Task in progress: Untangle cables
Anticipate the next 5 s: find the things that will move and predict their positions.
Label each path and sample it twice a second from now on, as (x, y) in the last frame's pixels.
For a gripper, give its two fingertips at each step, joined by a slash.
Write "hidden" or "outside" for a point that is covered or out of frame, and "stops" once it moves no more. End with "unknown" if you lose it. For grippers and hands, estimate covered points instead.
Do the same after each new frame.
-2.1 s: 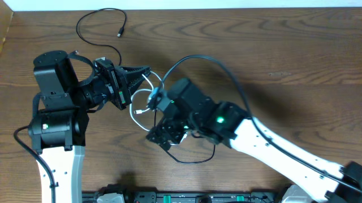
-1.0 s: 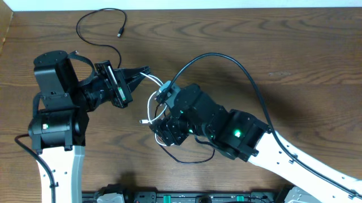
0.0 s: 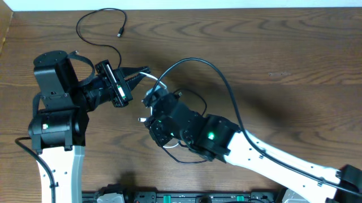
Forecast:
white cable: (160, 112) (161, 108) (154, 127) (157, 129) (161, 132) (163, 125) (158, 125) (159, 127) (159, 125) (142, 101) (99, 82)
robot's left gripper: (148, 70)/(148, 68) (145, 69)/(145, 68) (135, 94)/(134, 92) (138, 104)/(136, 87) (158, 105)/(155, 86) (160, 105)/(158, 88) (159, 103)/(157, 89) (158, 100)/(157, 92) (158, 96)/(157, 95) (142, 77)/(142, 76) (75, 51)/(74, 50)
robot's right gripper: (146, 123)/(153, 118) (152, 120)/(152, 120) (168, 121)/(168, 121) (172, 116)/(172, 116) (166, 112)/(166, 112) (162, 108)/(162, 108) (157, 109)/(157, 109) (157, 110)/(157, 110) (151, 115)/(162, 106) (153, 124)/(173, 109) (166, 127)/(188, 111)

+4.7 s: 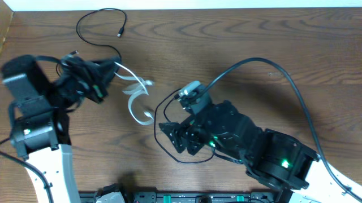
white cable: (136, 92) (75, 80) (24, 85) (16, 88) (9, 104) (18, 92) (23, 84) stops
robot's left gripper: (118, 59)/(117, 58) (46, 56)/(46, 55) outside outside (17, 70)/(19, 69) (17, 90)/(30, 78) (0, 77)/(19, 55) (83, 88)/(95, 71) (134, 113)/(156, 103) (139, 99)/(163, 93) (144, 104)/(163, 102)
robot's right gripper: (161, 125)/(182, 108) (168, 129)/(190, 112) (169, 127)/(194, 110) (159, 119)/(185, 105) (156, 118)/(180, 104) (165, 120)/(194, 107) (191, 111)/(220, 106) (204, 103)/(233, 103) (228, 104)/(258, 108) (241, 95)/(271, 102) (243, 95)/(273, 102)

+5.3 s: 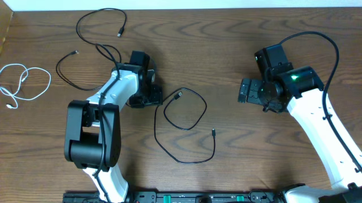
robot's left gripper: (145, 104)/(162, 102) (149, 106)/(166, 107) (145, 111)/(162, 111) (145, 113)/(162, 114) (148, 113)/(162, 114) (155, 114)/(156, 114) (153, 118)/(154, 118) (142, 95)/(157, 94) (139, 106)/(164, 103) (143, 114)/(164, 112) (143, 114)/(160, 113)

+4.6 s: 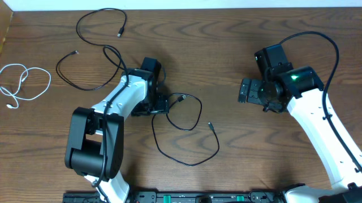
coiled black cable: (182, 126) (182, 126) (181, 126) (179, 121) stops
robot's left gripper: (143, 113)/(164, 112) (143, 115)/(160, 114) (148, 115)/(157, 114) (150, 117)/(151, 116) (147, 108)/(148, 108) (134, 114)/(155, 110) (96, 132)/(116, 112) (85, 146)/(100, 120) (86, 149)/(100, 122) stops
robot's right gripper: (243, 94)/(273, 101) (243, 94)/(273, 101) (243, 94)/(273, 101) (243, 94)/(273, 101) (243, 94)/(273, 101) (243, 94)/(273, 101) (211, 77)/(236, 81) (168, 130)/(190, 121) (143, 127)/(164, 114) (144, 139)/(156, 128) (147, 137)/(152, 132)

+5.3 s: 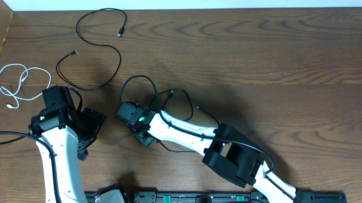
coiled black cable: (179, 118) (179, 116) (178, 116) (178, 116) (175, 118) (171, 120) stops
robot's left gripper: (86, 149)/(100, 122) (86, 149)/(100, 122) (86, 149)/(100, 122) (86, 149)/(100, 122) (86, 149)/(100, 122) (86, 149)/(100, 122) (86, 149)/(100, 122) (89, 142)/(101, 115) (111, 119)/(128, 102) (127, 123)/(147, 114) (133, 123)/(147, 119)
robot's right gripper: (151, 132)/(151, 132) (138, 112)/(138, 112) (146, 115)/(152, 112) (156, 142)/(166, 132) (158, 146)/(166, 138) (149, 149)/(149, 149) (154, 145)/(154, 145) (186, 122)/(209, 119) (227, 100)/(253, 103) stops

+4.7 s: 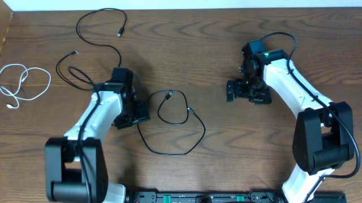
robot's left gripper: (131, 123)/(146, 118) (134, 123)/(145, 120) (136, 123)/(142, 122) (139, 123)/(140, 123) (138, 116)/(138, 115) (128, 119)/(142, 113) (106, 131)/(123, 115) (102, 136)/(123, 117) stops
robot's right gripper: (228, 100)/(254, 103) (228, 100)/(254, 103) (228, 100)/(254, 103) (228, 100)/(254, 103) (228, 100)/(254, 103) (222, 99)/(246, 104) (180, 117)/(201, 108) (157, 129)/(172, 111) (163, 129)/(173, 116) (170, 121)/(170, 121) (155, 128)/(155, 128)

